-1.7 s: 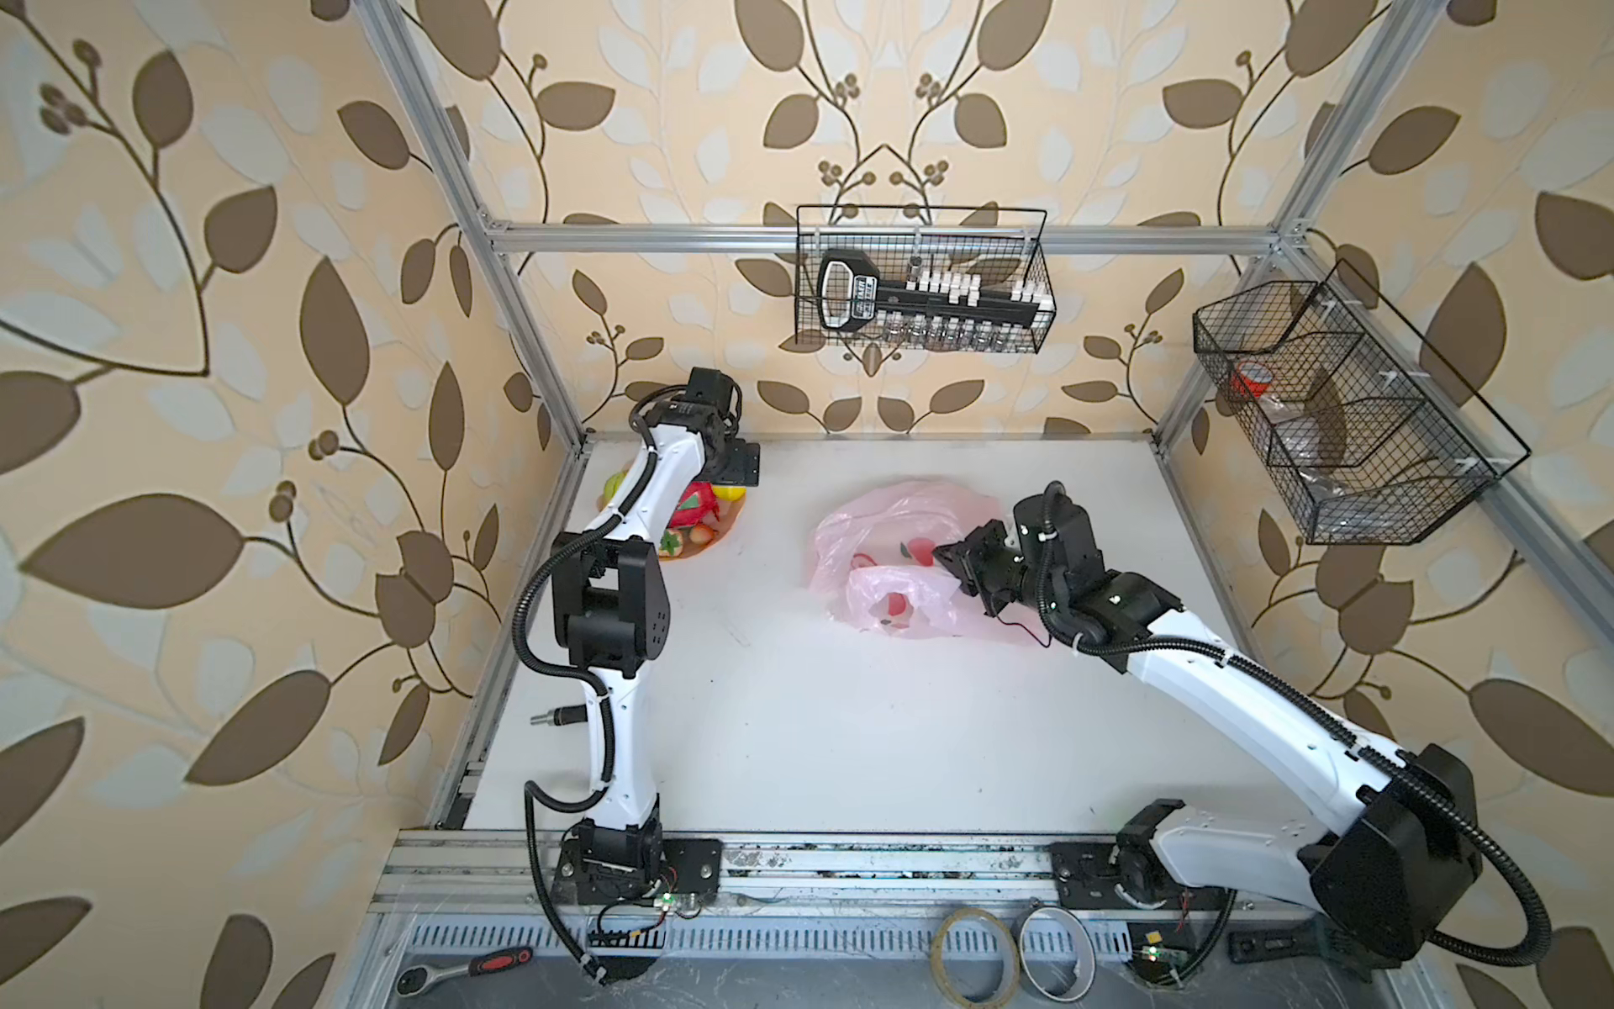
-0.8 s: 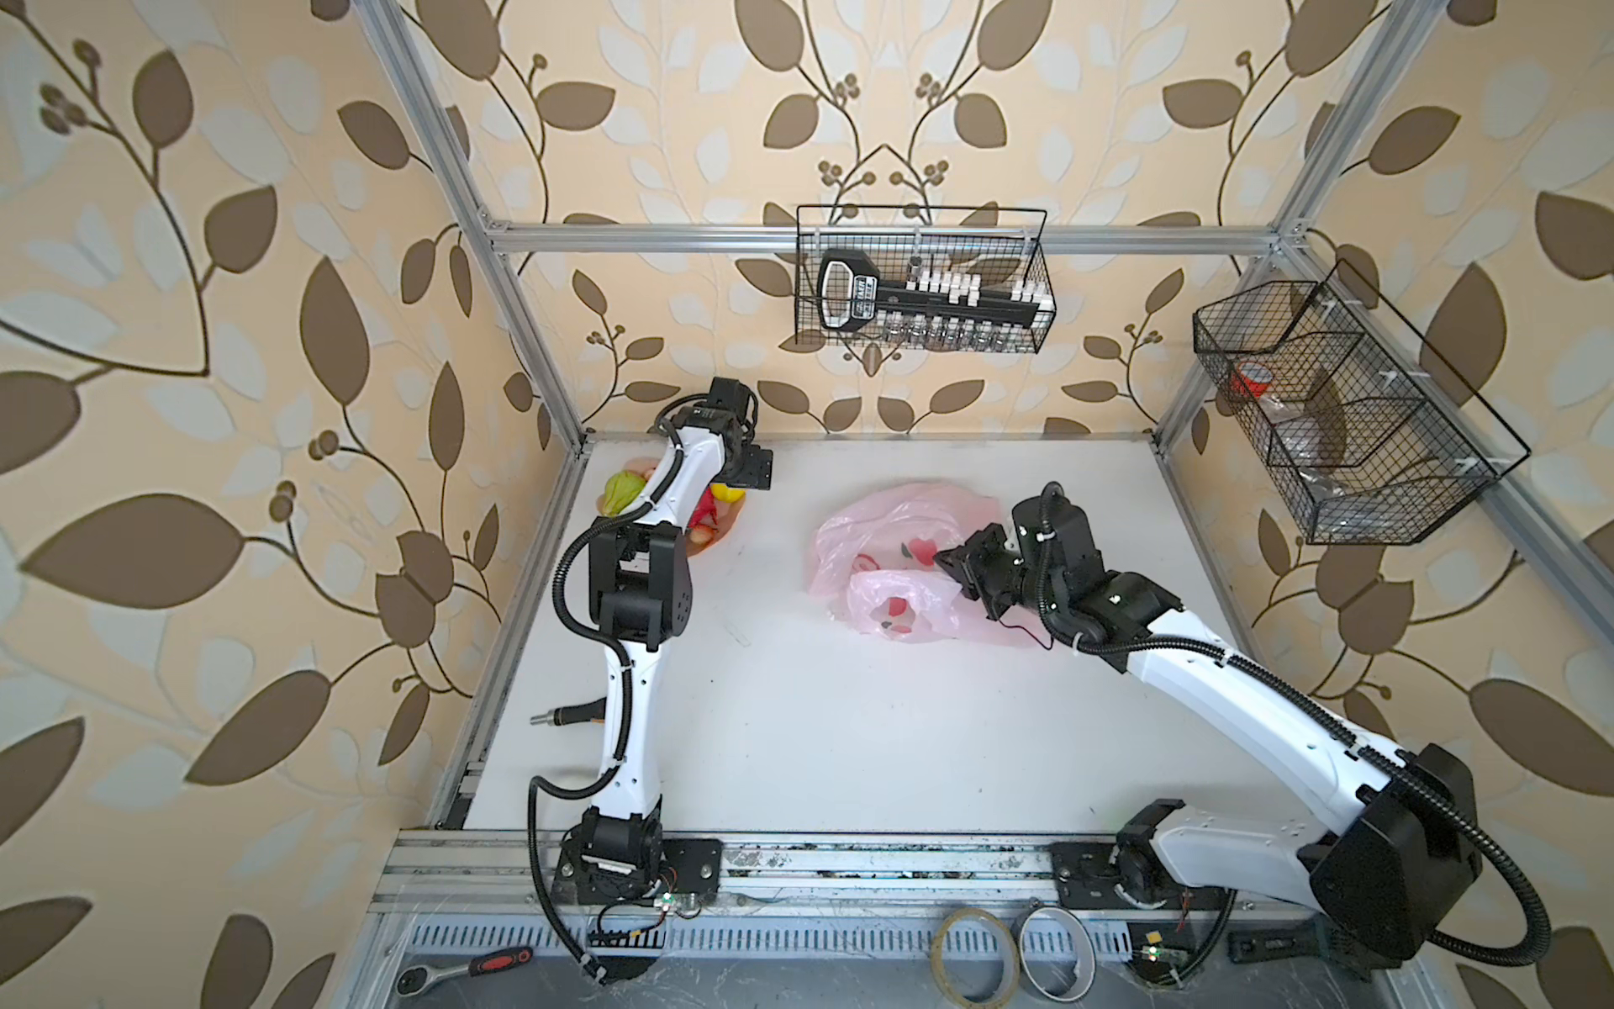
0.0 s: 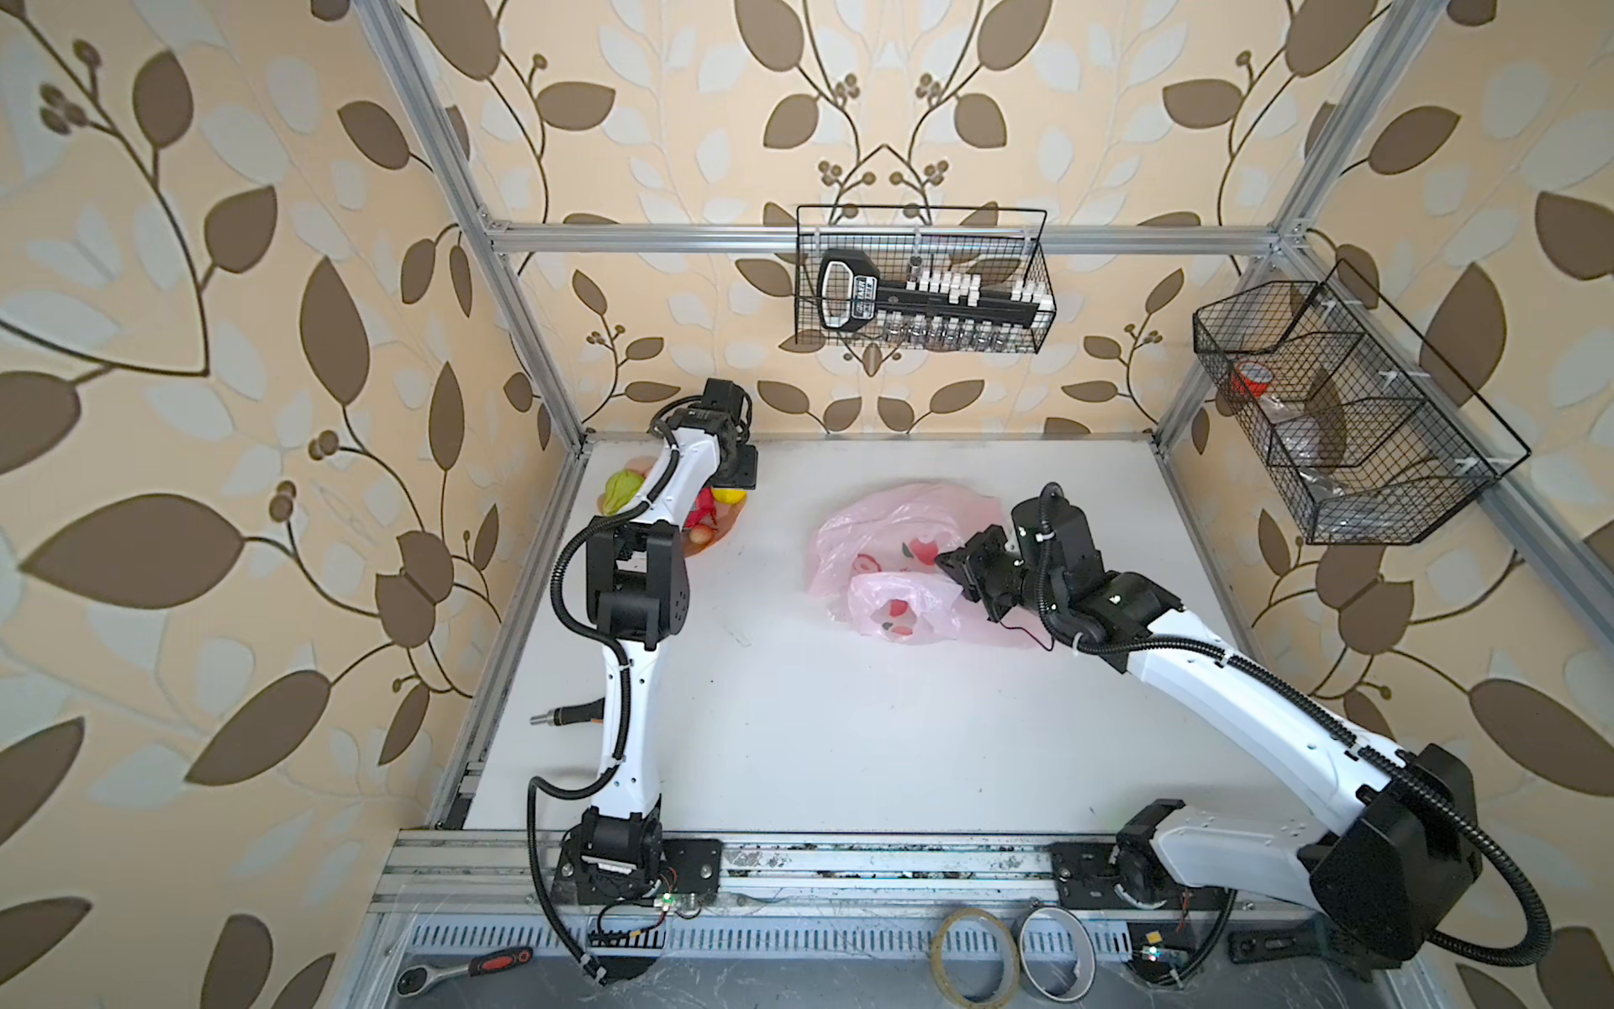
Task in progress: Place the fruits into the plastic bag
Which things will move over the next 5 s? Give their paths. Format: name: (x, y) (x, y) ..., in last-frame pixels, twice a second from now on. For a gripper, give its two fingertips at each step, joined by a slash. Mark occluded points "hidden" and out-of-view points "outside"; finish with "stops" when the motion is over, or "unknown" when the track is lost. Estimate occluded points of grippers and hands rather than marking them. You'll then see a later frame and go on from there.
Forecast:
yellow lemon: (729, 492) (729, 488) (738, 506) (756, 541) (774, 576) (797, 602) (832, 602) (867, 599) (882, 617) (889, 630) (895, 608)
robot's left gripper: (716, 478)/(749, 479) (715, 479)/(746, 479) (714, 459)/(747, 457) (727, 483)/(757, 478) (747, 546)/(774, 538) (790, 602)/(818, 602) (823, 587)/(852, 595) (861, 603)/(887, 623) (862, 617)/(886, 640) (880, 603)/(906, 622) (901, 593)/(932, 606)

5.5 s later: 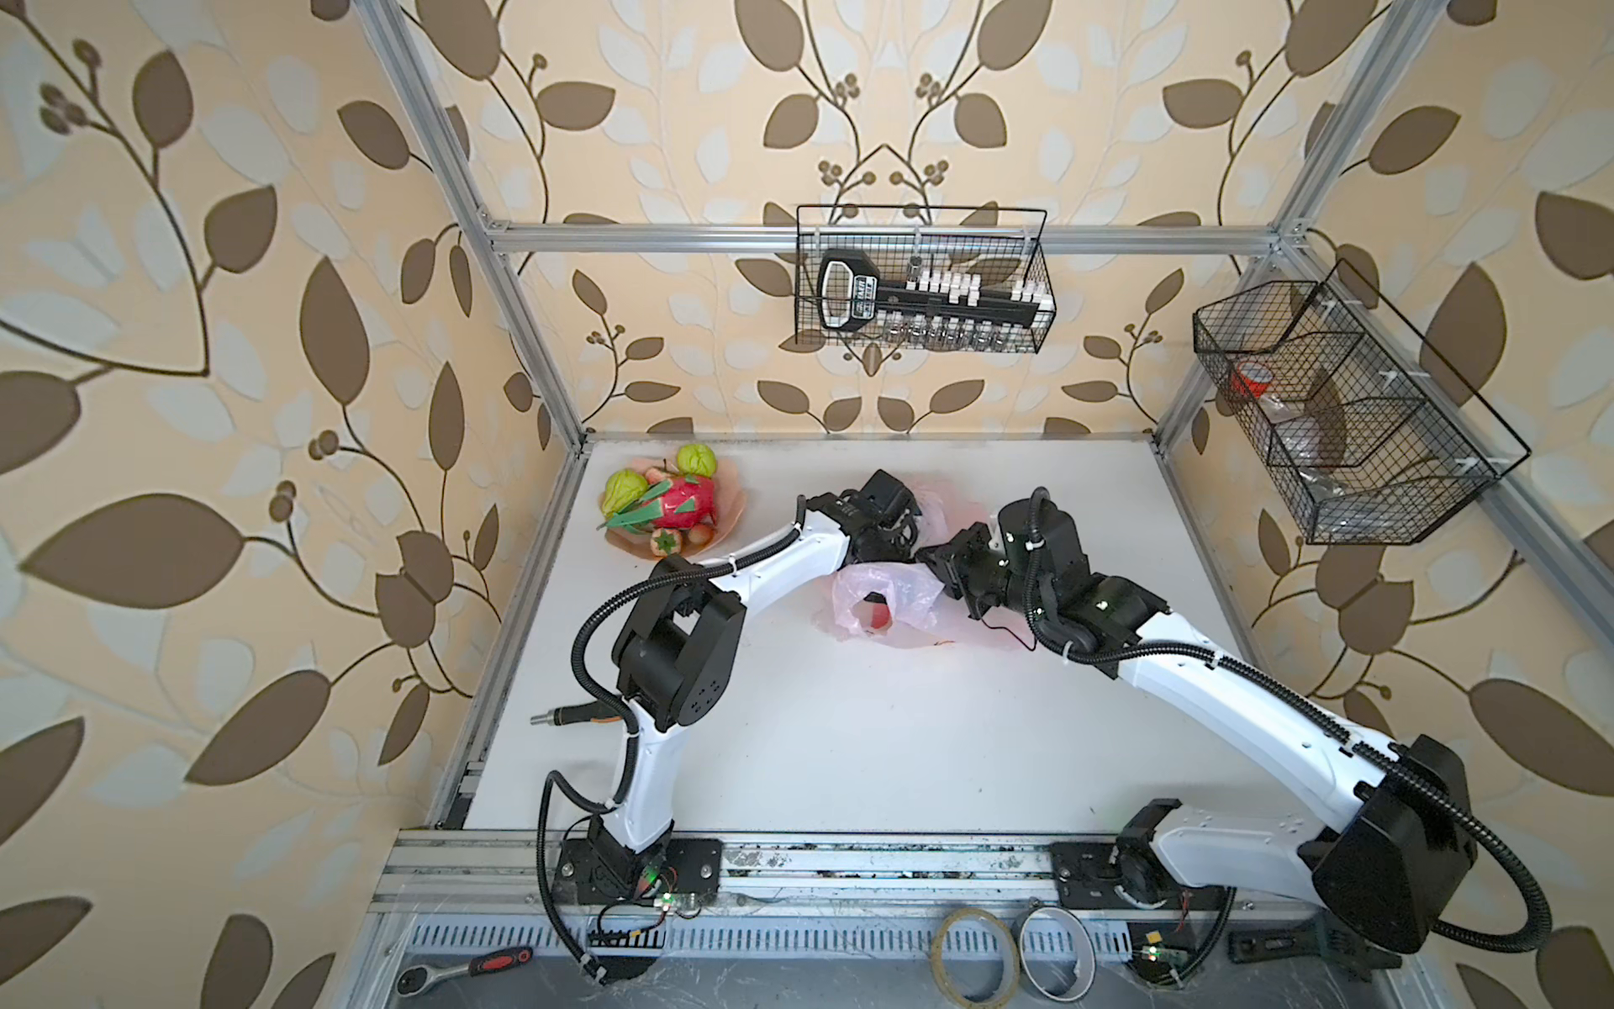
robot's left gripper: (910, 600)/(954, 607) (883, 566)/(929, 566) (851, 584)/(899, 593) (817, 612)/(867, 632) (765, 604)/(821, 607) (715, 583)/(771, 564) (703, 572)/(760, 550) (686, 540)/(744, 520) (658, 535)/(716, 519) (643, 549)/(693, 536) (645, 547)/(690, 537)

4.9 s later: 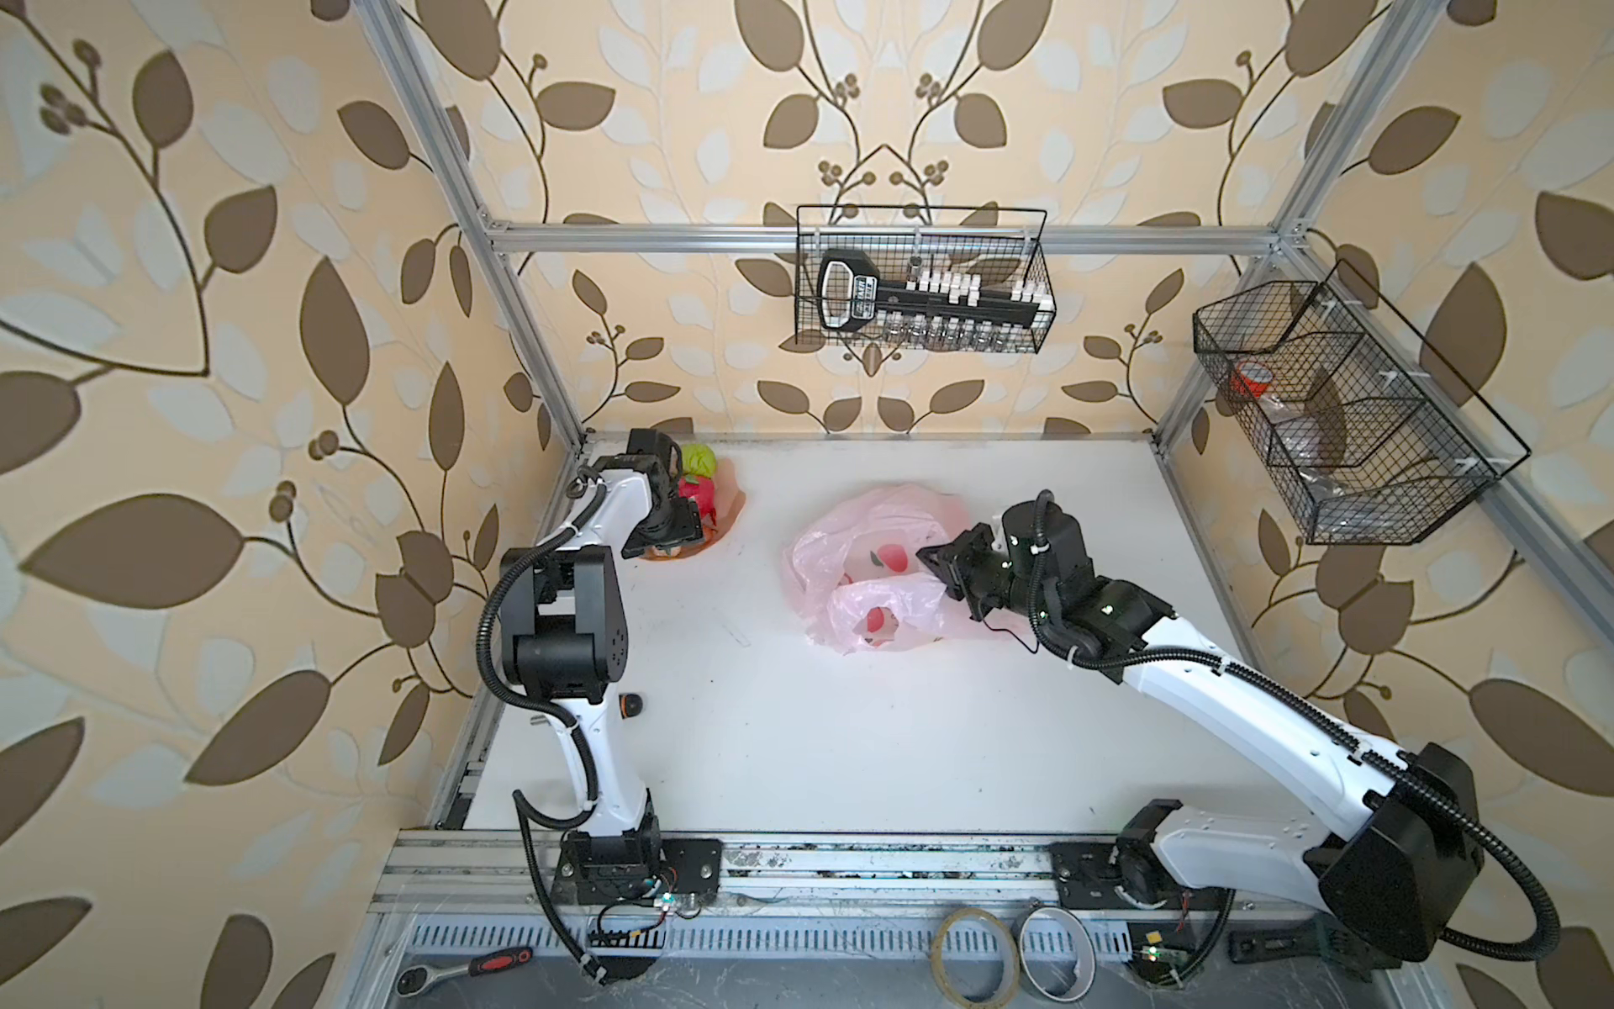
red strawberry: (666, 542) hidden hidden hidden hidden hidden hidden hidden (802, 619) (812, 618) hidden
robot's left gripper: (644, 549)/(690, 539) (644, 549)/(684, 542) (653, 548)/(680, 543) (655, 545)/(681, 540) (655, 538)/(681, 532) (670, 530)/(696, 522) (719, 553)/(741, 543) (759, 603)/(779, 594) (790, 621)/(810, 613) (820, 624)/(843, 618) (853, 639)/(877, 644)

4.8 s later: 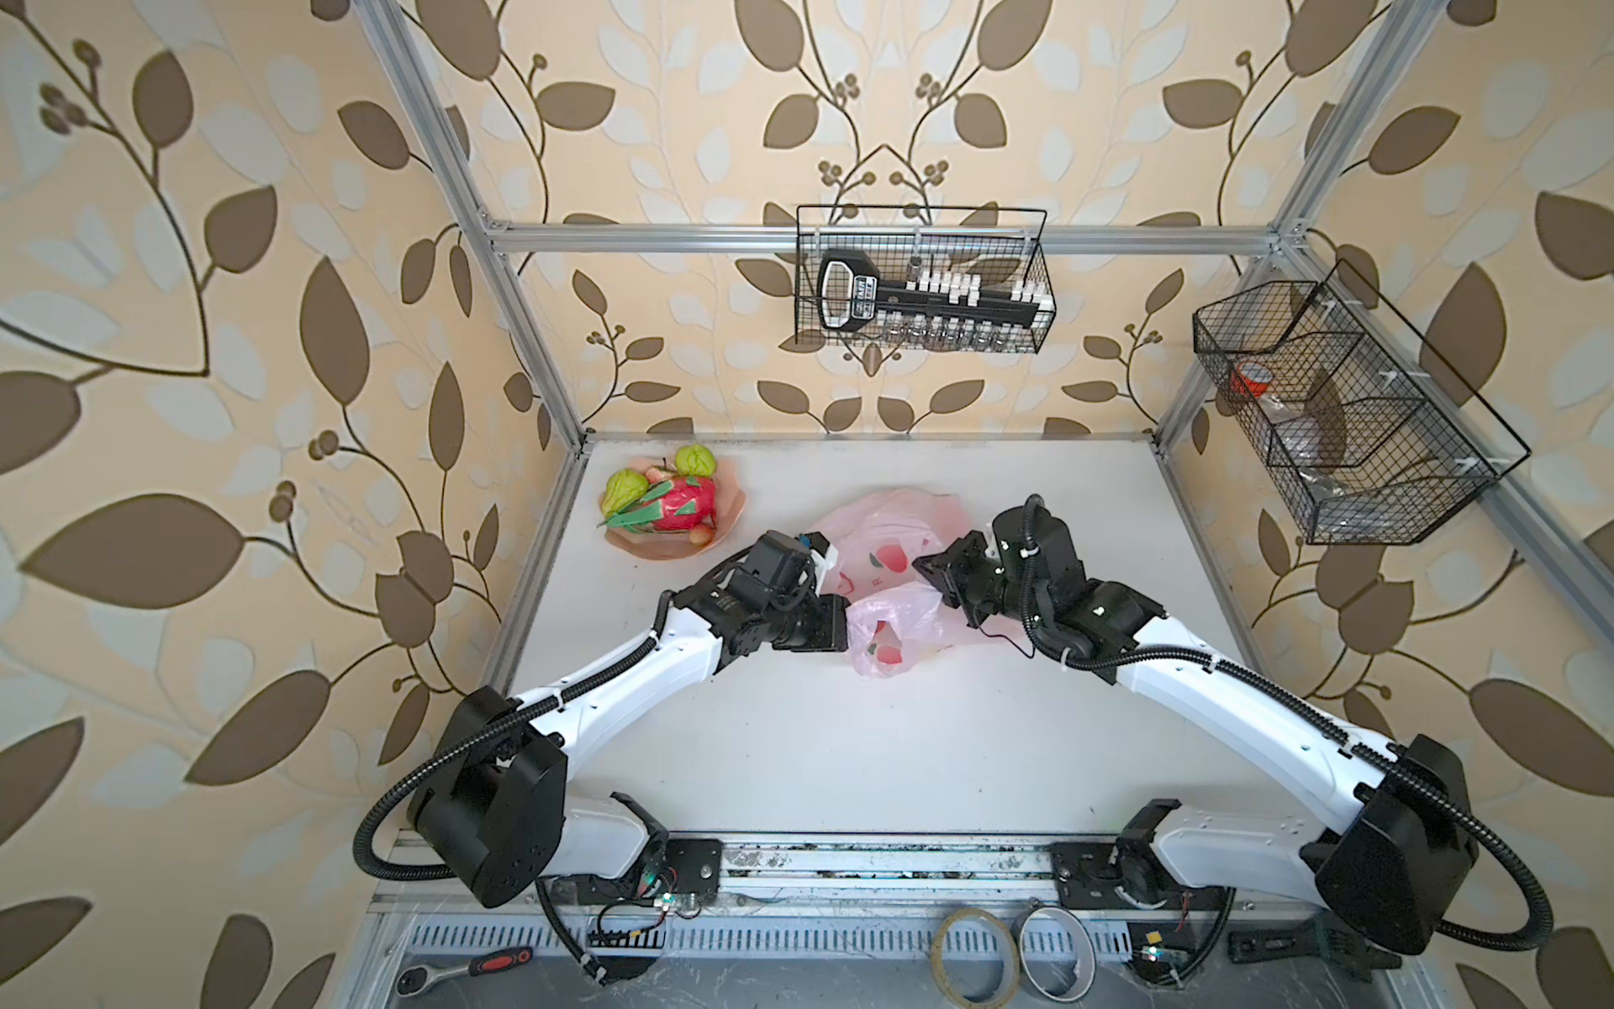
robot's left gripper: (841, 630)/(865, 629) (865, 637)/(889, 646) (893, 623)/(916, 632) (899, 606)/(939, 623) (870, 572)/(914, 576) (855, 602)/(897, 613) (809, 642)/(852, 667) (791, 647)/(838, 673) (765, 625)/(820, 643) (711, 592)/(772, 588) (665, 546)/(728, 532)

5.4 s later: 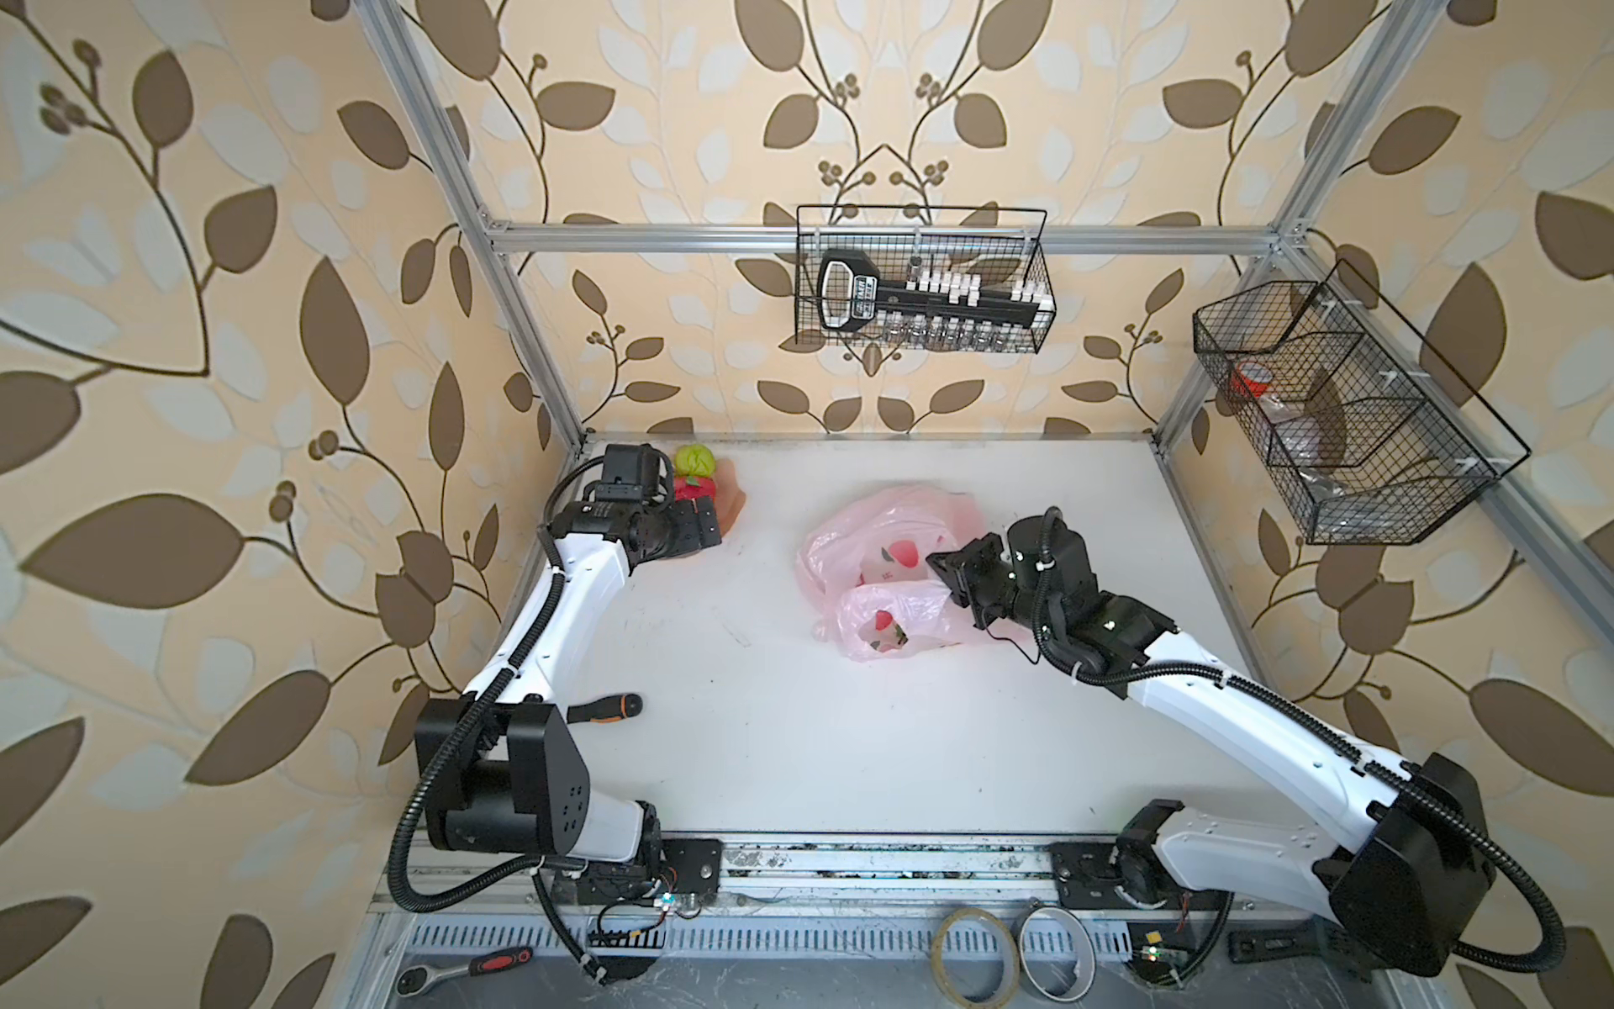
robot's left gripper: (649, 542)/(711, 525) (629, 511)/(688, 491) (590, 489)/(647, 470) (593, 471)/(648, 456) (596, 486)/(648, 470) (603, 488)/(648, 474) (612, 486)/(648, 473) (616, 489)/(645, 478) (613, 489)/(641, 479) (613, 481)/(640, 471) (623, 454)/(648, 441)

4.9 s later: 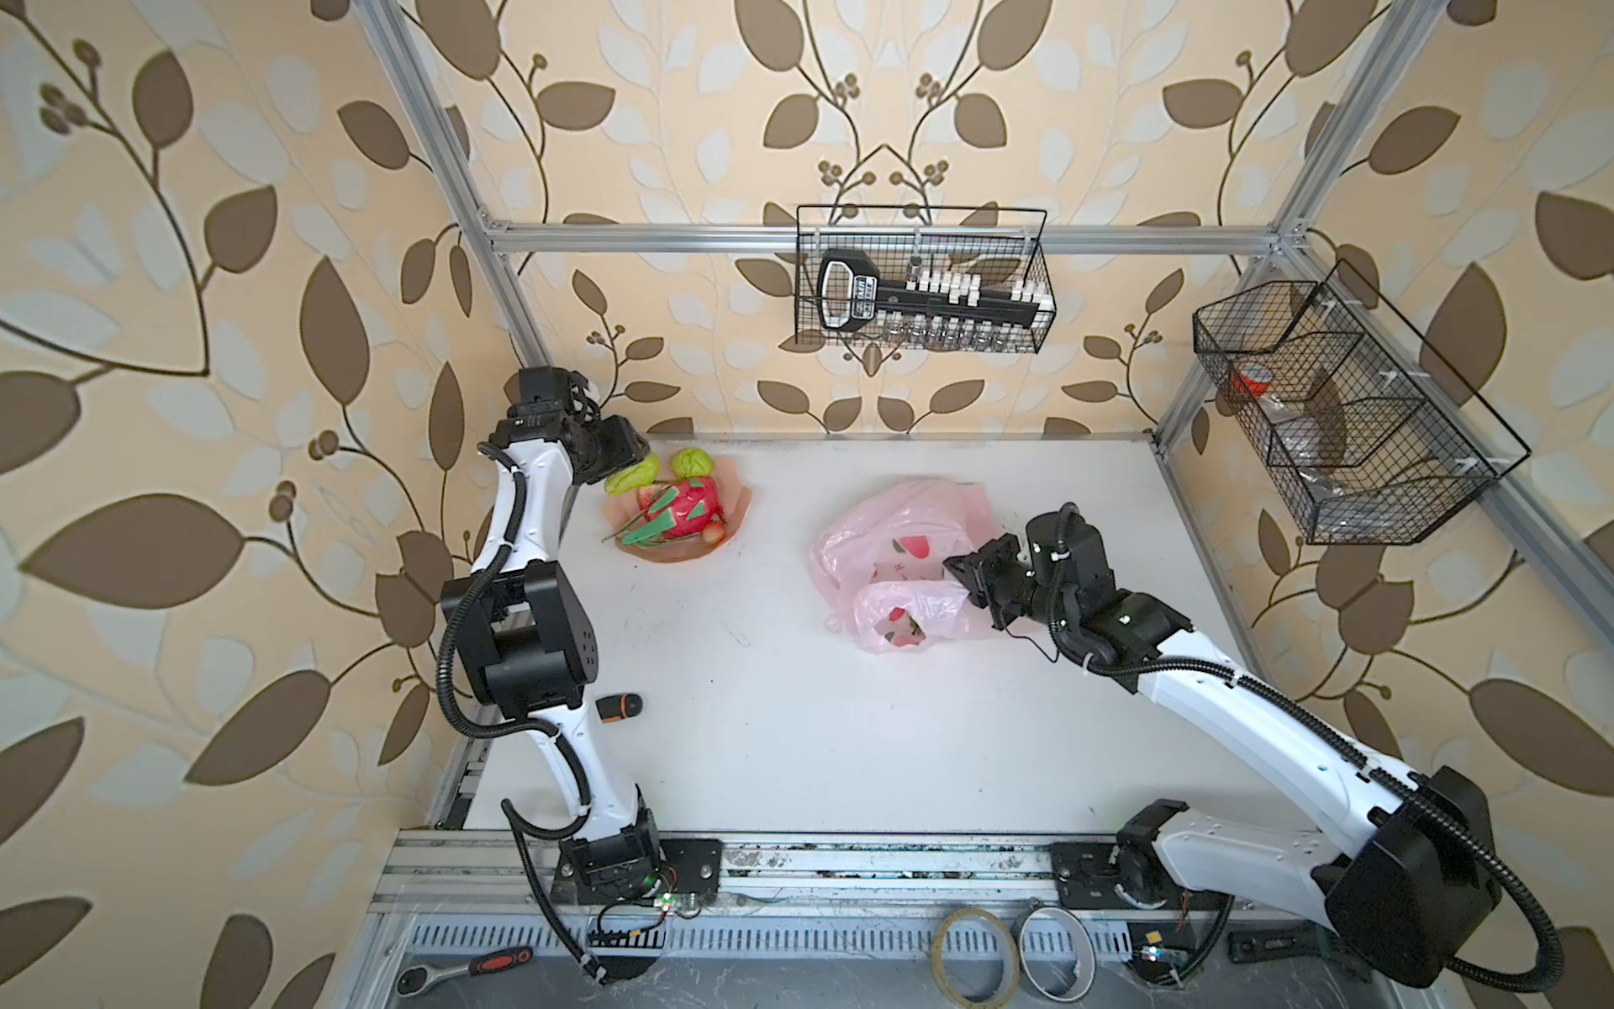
green pear: (630, 472) (658, 484) (757, 580) (803, 601) (850, 622) (890, 637) (895, 639) (890, 662) (910, 658) hidden hidden
robot's left gripper: (619, 459)/(645, 447) (647, 470)/(668, 453) (748, 564)/(770, 550) (788, 595)/(810, 582) (841, 615)/(864, 604) (886, 610)/(911, 606) (907, 611)/(933, 610) (885, 651)/(911, 652) (915, 634)/(941, 640) (924, 587)/(950, 590) (936, 594)/(967, 591)

